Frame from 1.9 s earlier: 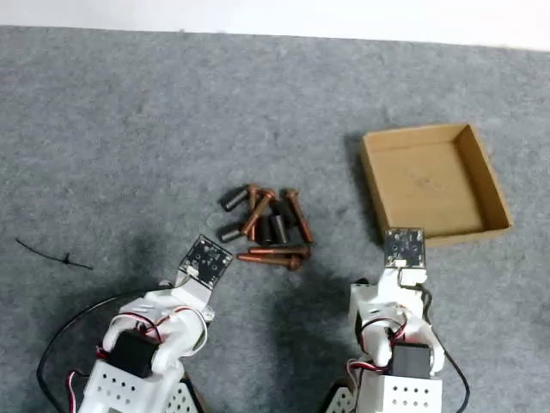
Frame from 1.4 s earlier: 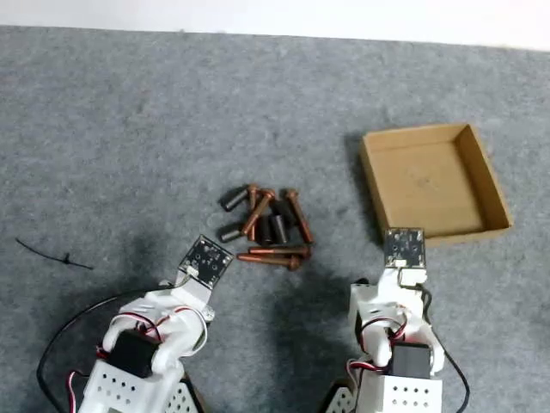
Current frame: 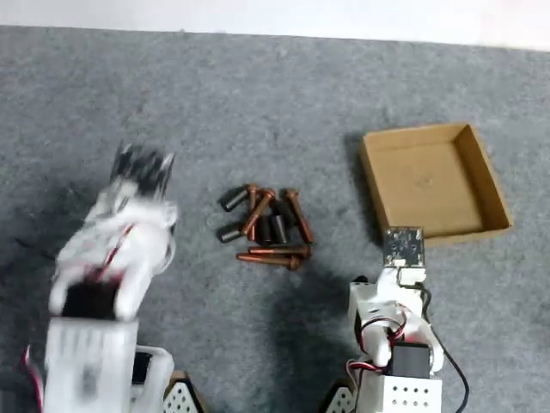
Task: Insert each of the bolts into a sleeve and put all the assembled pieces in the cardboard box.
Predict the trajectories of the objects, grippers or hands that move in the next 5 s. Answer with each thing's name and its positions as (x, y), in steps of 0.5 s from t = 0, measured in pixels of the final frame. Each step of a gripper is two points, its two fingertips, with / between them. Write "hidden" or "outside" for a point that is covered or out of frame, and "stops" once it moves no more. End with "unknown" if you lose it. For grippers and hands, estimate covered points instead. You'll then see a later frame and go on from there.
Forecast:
copper bolt: (299, 215) (299, 215) (299, 215) (299, 215) (299, 215) (299, 215) (300, 215) (301, 216) (306, 227) (314, 226) (318, 224)
left gripper: (131, 215)/(140, 218) (162, 224)/(171, 225) stops
right gripper: (357, 278)/(364, 278) (383, 275)/(390, 276) (321, 242)/(329, 238) (284, 209)/(305, 202) (292, 211)/(314, 205) (286, 213)/(308, 208) (289, 213)/(308, 209) (294, 213)/(308, 211) (299, 219)/(311, 218) (304, 213)/(317, 210) (306, 208)/(320, 205)

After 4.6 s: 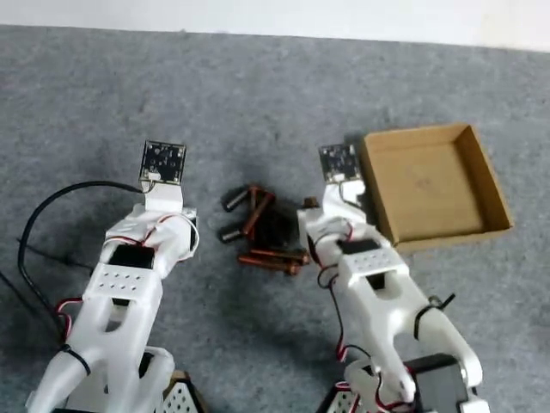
copper bolt: (315, 225) (319, 224) (323, 229) (325, 231) (267, 219) (238, 236) (214, 250) stops
left gripper: (162, 224)/(171, 225) (163, 224)/(173, 225) (170, 225)/(180, 228) (174, 229)/(184, 232) (140, 225)/(150, 225) (132, 226)/(141, 225) (125, 226)/(135, 225) (125, 226)/(135, 225) (125, 226)/(135, 225) (125, 226)/(135, 225) (136, 226)/(148, 225)
right gripper: (305, 211)/(318, 208) (307, 207)/(321, 205) (311, 217)/(325, 214) (312, 218)/(326, 215) (253, 214)/(266, 208) (243, 217)/(259, 209) (241, 221)/(260, 211) (266, 228)/(285, 219) (270, 237)/(289, 229) (275, 236)/(291, 230) (287, 232)/(301, 226)

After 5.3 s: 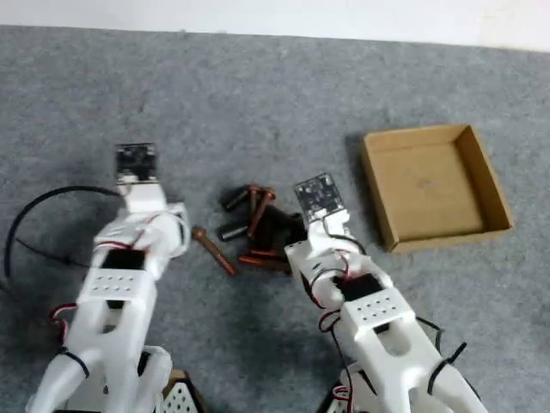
black sleeve: (297, 226) (308, 223) stops
left gripper: (151, 226)/(168, 225) (187, 241)/(213, 233) (193, 251)/(218, 242) (199, 253)/(224, 243) (201, 246)/(227, 235) (201, 244)/(227, 231) (204, 247)/(229, 235) (204, 250)/(227, 239) (202, 251)/(221, 241) (201, 251)/(213, 242) (200, 250)/(211, 243)
right gripper: (290, 231)/(305, 225) (301, 230)/(316, 226) stops

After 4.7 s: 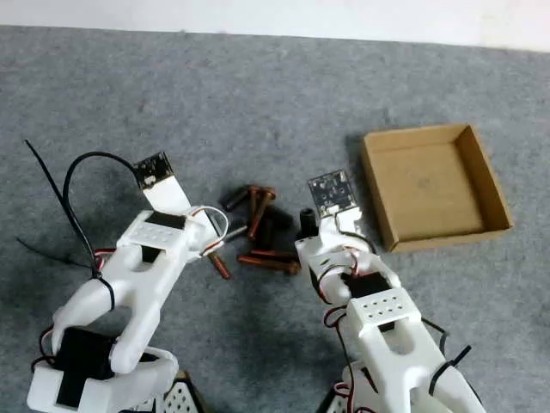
copper bolt: (210, 253) (210, 253) (203, 251) (195, 250) (188, 248) (188, 240) (187, 231) (184, 223) (178, 214) (177, 210) (190, 212)
black sleeve: (308, 223) (308, 223) (308, 223) (308, 223) (308, 223) (308, 222) (308, 221) (307, 222) (304, 225) (281, 234) (260, 245)
left gripper: (200, 250)/(211, 243) (200, 250)/(211, 243) (193, 248)/(204, 241) (185, 246)/(196, 239) (178, 244)/(188, 237) (177, 234)/(188, 226) (176, 223)/(187, 215) (173, 213)/(184, 205) (167, 204)/(178, 196) (165, 200)/(176, 193) (178, 202)/(190, 195)
right gripper: (301, 230)/(316, 226) (301, 230)/(316, 226) (301, 230)/(316, 226) (301, 230)/(316, 226) (301, 230)/(316, 226) (301, 229)/(316, 226) (301, 229)/(316, 226) (299, 230)/(315, 226) (297, 232)/(312, 227) (274, 239)/(289, 232) (254, 249)/(268, 240)

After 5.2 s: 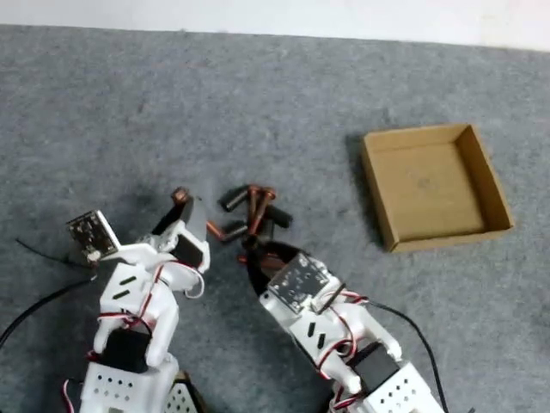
copper bolt: (198, 213) (216, 213) (233, 213) (241, 219) (244, 223) (249, 228) (258, 238) (269, 251) (287, 242) (314, 228) (368, 212)
black sleeve: (255, 248) (261, 249) (267, 249) (268, 250) (268, 250) (268, 250) (268, 249) (267, 249) (285, 239) (312, 224) (367, 208)
left gripper: (187, 203)/(198, 196) (203, 202)/(216, 196) (220, 201)/(233, 195) (228, 206)/(241, 202) (230, 210)/(243, 206) (235, 215)/(249, 212) (240, 224)/(260, 227) (243, 234)/(275, 248) (204, 215)/(235, 211) (171, 195)/(205, 176) (170, 190)/(206, 171)
right gripper: (249, 253)/(263, 244) (255, 253)/(269, 244) (261, 254)/(275, 244) (262, 254)/(276, 244) (262, 254)/(276, 244) (262, 254)/(276, 244) (262, 254)/(276, 244) (262, 254)/(276, 244) (279, 243)/(294, 235) (305, 228)/(320, 222) (359, 212)/(375, 210)

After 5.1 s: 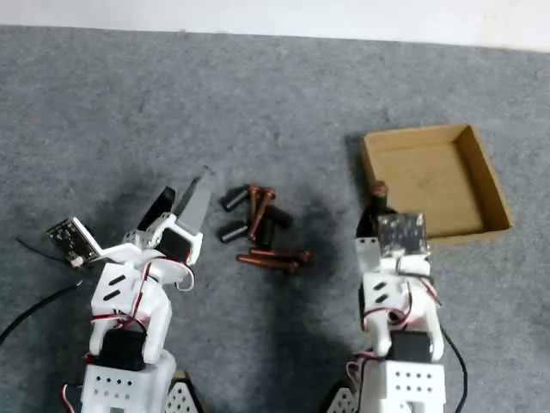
copper bolt: (378, 210) (395, 170) (403, 182) (407, 191) (411, 194) (414, 195) stops
black sleeve: (378, 206) (397, 163) (407, 173) (412, 180) (415, 184) (418, 186) (421, 188) stops
left gripper: (170, 190)/(206, 171) (170, 190)/(206, 171) (170, 190)/(206, 171) (170, 190)/(206, 171) (167, 190)/(203, 171) (161, 189)/(197, 170) (156, 189)/(191, 169) stops
right gripper: (370, 210)/(386, 209) (388, 171)/(403, 174) (397, 177)/(412, 182) (400, 179)/(421, 188) (372, 188)/(395, 193) (325, 203)/(347, 200) (278, 217)/(298, 207) (269, 221)/(287, 209) (271, 222)/(286, 210) (276, 224)/(287, 214) (278, 231)/(290, 221)

